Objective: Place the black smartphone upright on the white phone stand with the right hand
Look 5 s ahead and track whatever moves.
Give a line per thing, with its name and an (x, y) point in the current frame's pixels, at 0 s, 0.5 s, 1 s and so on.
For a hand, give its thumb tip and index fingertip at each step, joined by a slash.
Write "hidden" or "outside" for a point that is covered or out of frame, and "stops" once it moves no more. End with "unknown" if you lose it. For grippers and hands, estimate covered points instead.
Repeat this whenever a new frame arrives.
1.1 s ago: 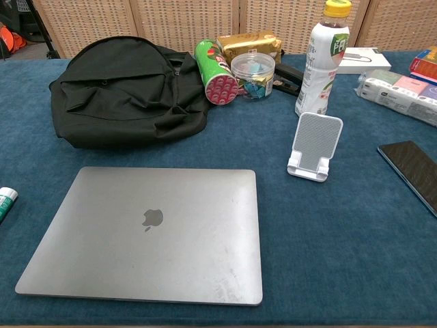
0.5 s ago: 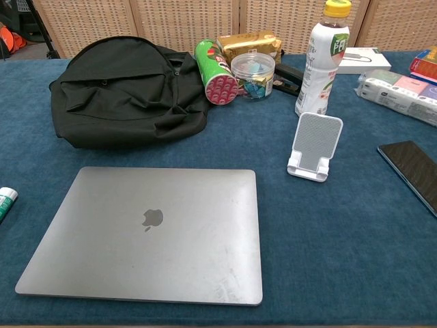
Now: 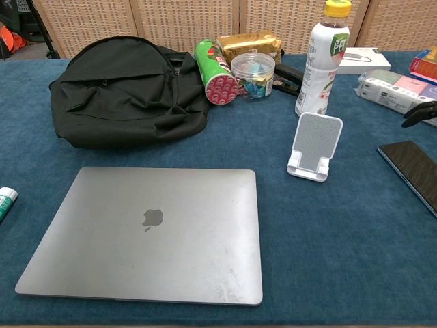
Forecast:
black smartphone: (423, 177) (423, 177) (423, 177) (430, 178) (436, 178) hidden hidden hidden hidden hidden (436, 140)
right robot hand: (436, 137)/(404, 116) (434, 132)/(380, 130) (425, 133)/(369, 138) (429, 140)/(384, 141) (436, 145)/(400, 142) outside outside outside outside outside outside

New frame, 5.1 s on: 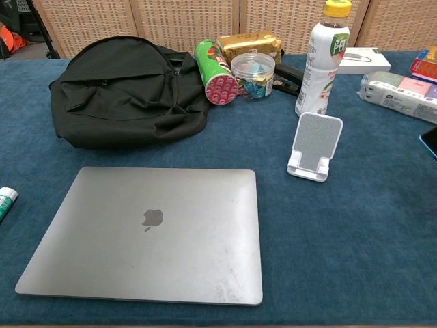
black smartphone: (436, 140) (395, 72) (344, 62) (327, 86) (330, 105) (330, 116) (331, 122) (330, 124) (327, 124) (322, 124) (320, 123)
right robot hand: outside (417, 78)/(373, 38) (374, 66)/(320, 32) (357, 79)/(304, 54) (357, 98)/(299, 72) (357, 114)/(297, 90) (358, 123)/(297, 100) (358, 125)/(296, 102) (355, 126)/(292, 103) (355, 126)/(286, 102) (358, 124)/(286, 97)

